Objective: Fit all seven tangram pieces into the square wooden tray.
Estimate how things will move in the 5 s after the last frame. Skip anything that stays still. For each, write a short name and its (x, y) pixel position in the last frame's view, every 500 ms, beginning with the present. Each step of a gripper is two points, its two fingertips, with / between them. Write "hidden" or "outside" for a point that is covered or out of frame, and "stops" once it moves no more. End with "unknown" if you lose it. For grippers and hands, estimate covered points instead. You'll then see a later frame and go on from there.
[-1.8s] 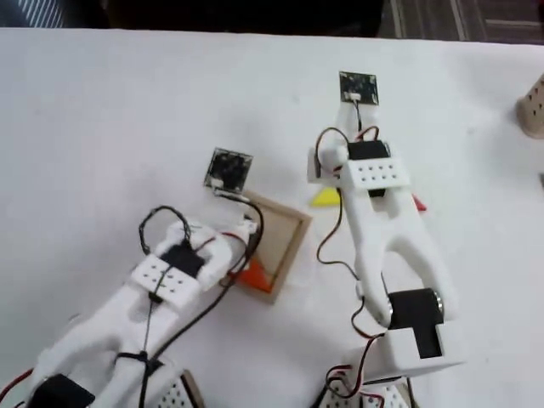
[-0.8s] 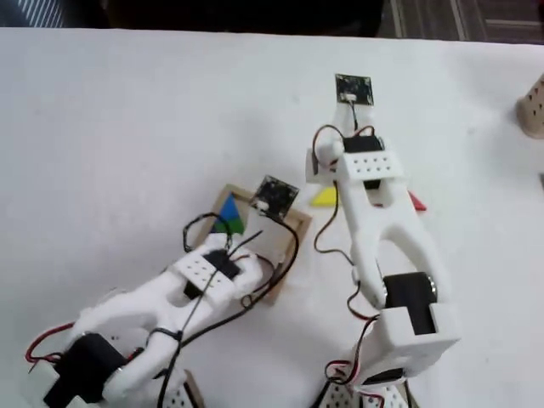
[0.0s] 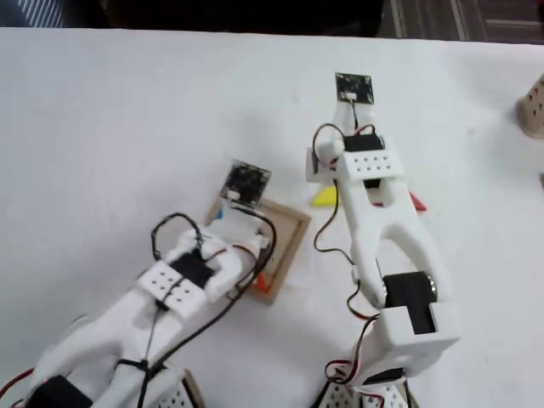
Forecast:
left gripper: (235, 242)/(252, 249) (232, 233)/(249, 239) (224, 226)/(241, 231) (224, 227)/(241, 232) (221, 224)/(238, 229) (220, 219)/(237, 224) (217, 218)/(234, 223) (215, 217)/(232, 222) (220, 226)/(237, 232) (228, 237)/(244, 244) (233, 242)/(249, 250)

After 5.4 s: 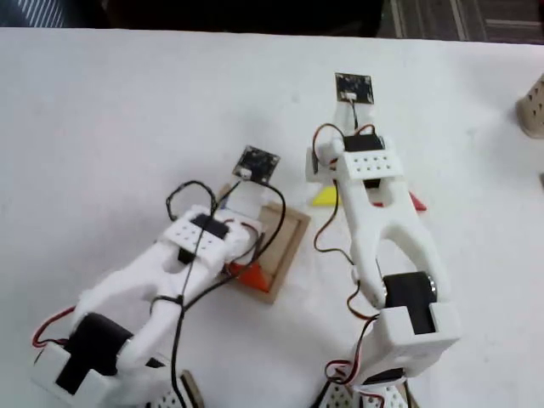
left gripper: (235, 234)/(252, 241) (228, 229)/(245, 236) (194, 217)/(212, 221) (180, 213)/(199, 216) stops
right gripper: (325, 177)/(351, 178) (325, 177)/(351, 178) (327, 174)/(353, 176) (329, 176)/(356, 182) (332, 181)/(359, 193) (326, 184)/(355, 198) (325, 182)/(355, 196) stops

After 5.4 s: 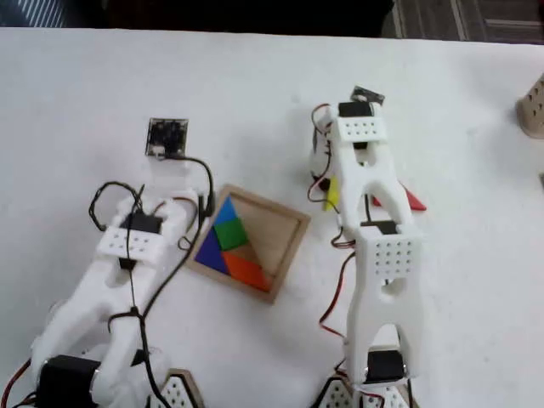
large yellow triangle: (347, 190) (345, 186) (346, 183) (346, 182) (346, 182) (344, 181) (341, 179) (337, 189) (334, 205) (334, 209) (334, 211)
orange parallelogram: (246, 271) (246, 271) (246, 271) (246, 271) (246, 271) (246, 271) (246, 271) (246, 271) (238, 276) stops
right gripper: (324, 184)/(355, 193) (318, 185)/(351, 191) (318, 172)/(352, 176) (322, 170)/(354, 174) (324, 171)/(355, 174) (324, 169)/(355, 172) (327, 163)/(357, 167) (327, 167)/(356, 170) (314, 181)/(349, 182) (316, 191)/(351, 190) (321, 197)/(354, 198)

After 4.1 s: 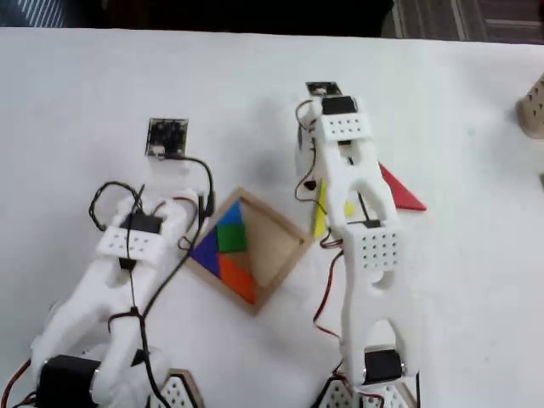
right gripper: (310, 185)/(348, 185) (318, 192)/(352, 191) (321, 198)/(355, 199) (316, 205)/(351, 207) (312, 208)/(348, 210) (313, 209)/(348, 212) (314, 206)/(349, 210) (318, 205)/(351, 206) (320, 202)/(352, 200) (319, 199)/(351, 196) (318, 196)/(350, 192)

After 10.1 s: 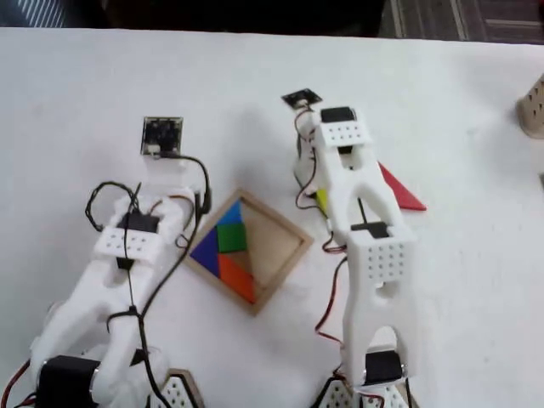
large yellow triangle: (337, 201) (337, 201) (336, 211) (334, 216) (333, 222) (331, 221) (329, 220) stops
right gripper: (313, 196)/(344, 184) (313, 196)/(344, 184) (313, 202)/(344, 192) (316, 209)/(346, 201) (321, 217)/(349, 213) (317, 217)/(346, 213) (312, 215)/(342, 210) (309, 211)/(340, 206) (310, 215)/(341, 211) (306, 217)/(338, 212) (304, 212)/(337, 207)

